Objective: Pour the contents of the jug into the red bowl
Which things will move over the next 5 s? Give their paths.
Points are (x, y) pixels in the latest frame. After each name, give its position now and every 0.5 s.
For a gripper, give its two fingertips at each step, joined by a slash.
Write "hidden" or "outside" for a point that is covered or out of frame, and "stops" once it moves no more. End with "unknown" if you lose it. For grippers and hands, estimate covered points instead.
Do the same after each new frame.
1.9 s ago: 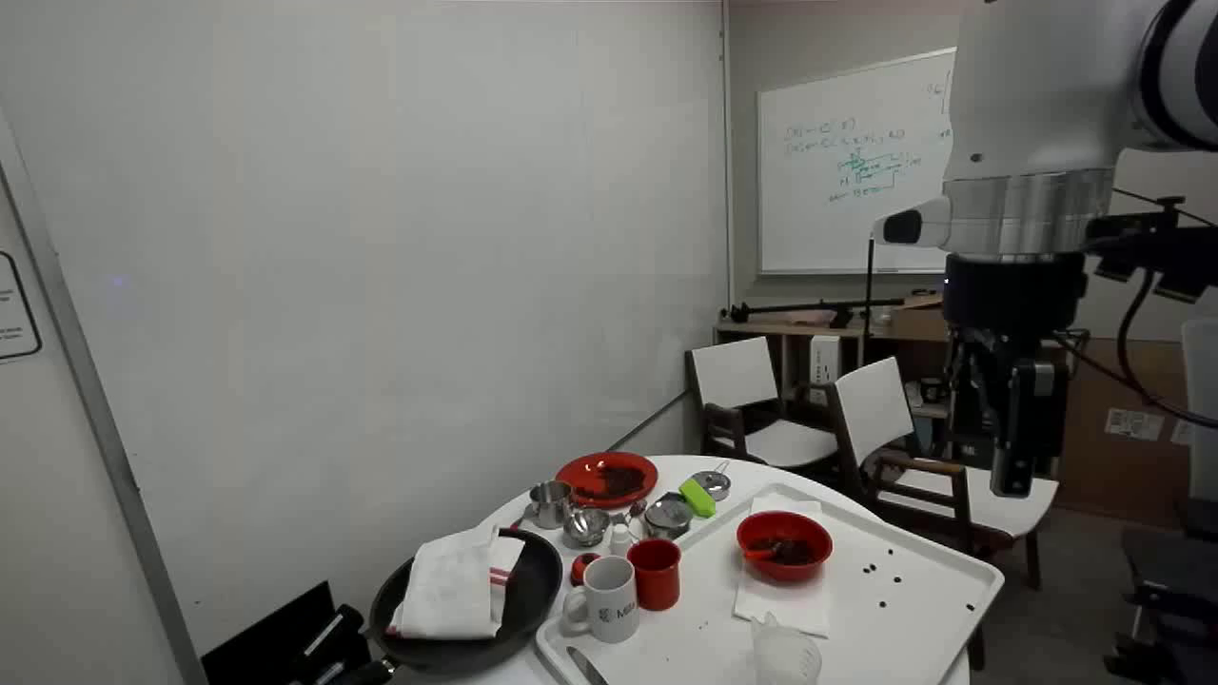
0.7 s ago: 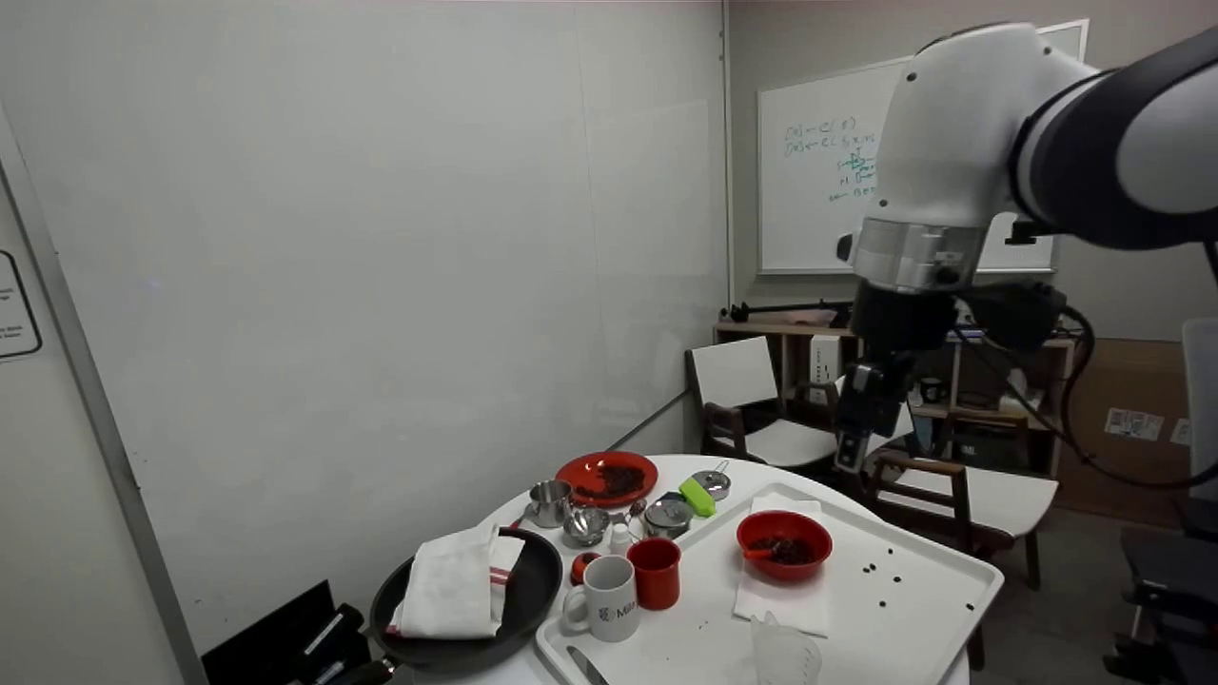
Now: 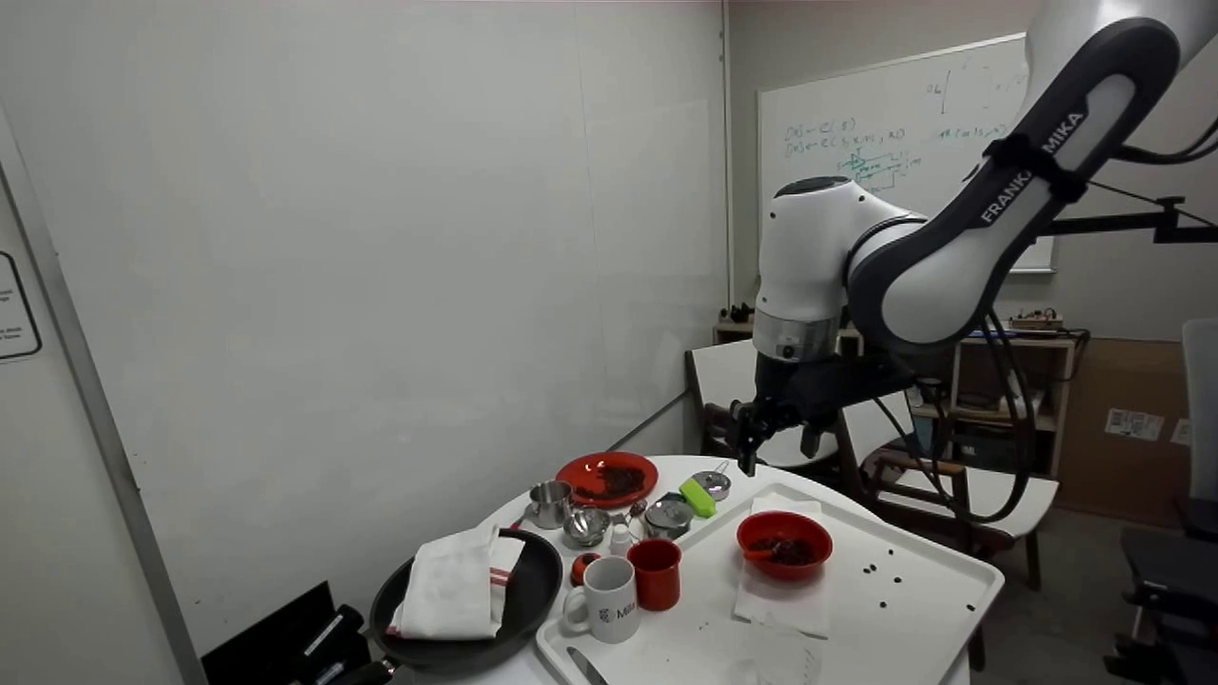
clear plastic measuring jug: (786, 666) (786, 666) (786, 666) (786, 666) (786, 666) (786, 666) (786, 666) (786, 666) (787, 666) (785, 660) (775, 644)
gripper: (805, 455)/(749, 473) (816, 479)/(761, 500) (799, 522)/(752, 543) (812, 545)/(767, 561) (814, 569)/(761, 589) (805, 592)/(754, 618) (795, 590)/(748, 618) (797, 594)/(749, 622) (788, 611)/(757, 629) (774, 620)/(760, 627) (767, 603)/(752, 609)

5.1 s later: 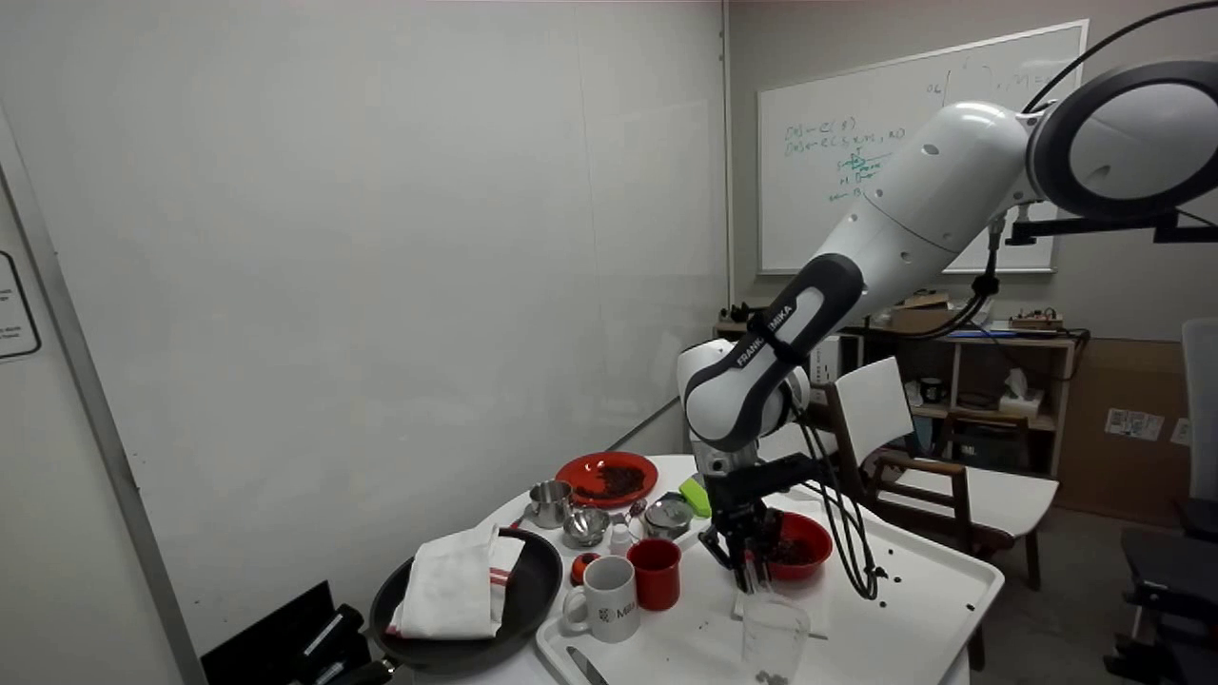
clear plastic measuring jug: (773, 639) (777, 575) (782, 511) (786, 450) (793, 437) (797, 423) hidden hidden hidden hidden hidden
gripper: (765, 587)/(751, 593) (773, 499)/(760, 506) (779, 430)/(768, 438) (781, 410)/(768, 416) (791, 399)/(778, 405) (793, 382)/(780, 388) (795, 378)/(782, 384) (798, 387)/(785, 393) (786, 378)/(773, 383) (782, 372)/(770, 377) (774, 376)/(762, 381)

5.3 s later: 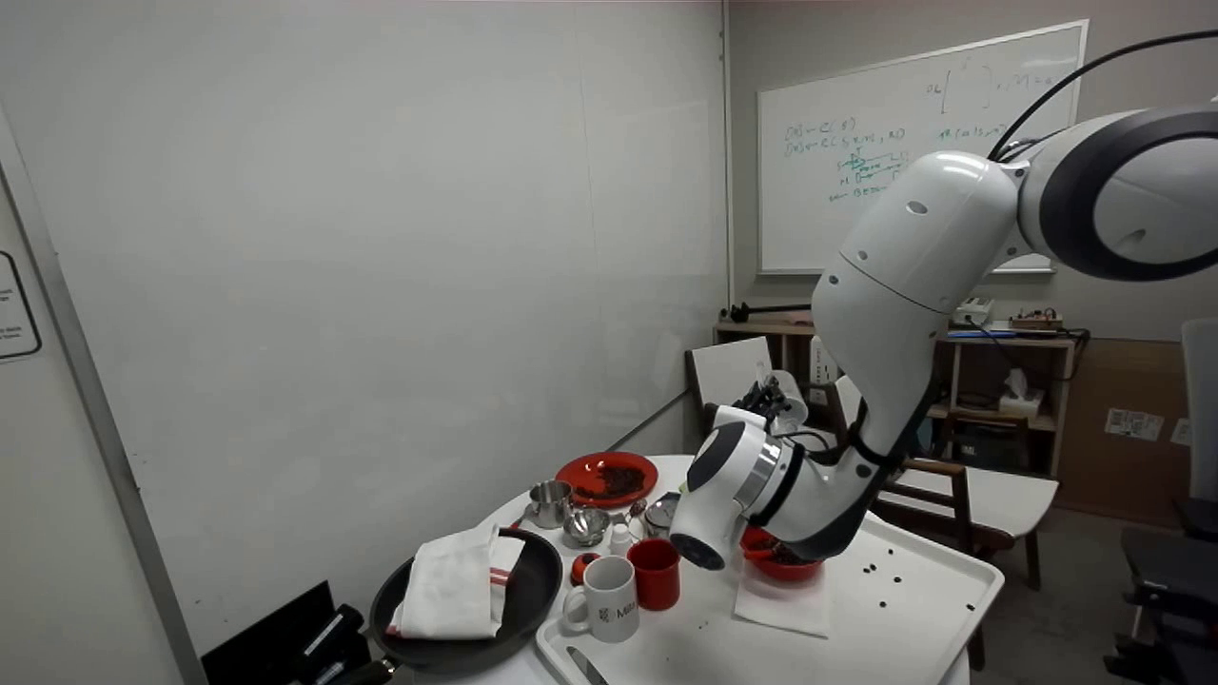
clear plastic measuring jug: (782, 400) (769, 430) (757, 460) (734, 490) (723, 539) (742, 602) (810, 639) (864, 631) (869, 635) (832, 649) (807, 654)
gripper: (770, 377)/(758, 382) (763, 411)/(752, 418) (743, 428)/(732, 437) (718, 436)/(707, 447) (699, 476)/(688, 486) (706, 548)/(698, 559) (772, 591)/(765, 602) (836, 579)/(829, 594) (830, 589)/(824, 603) (797, 603)/(789, 616) (774, 601)/(764, 613)

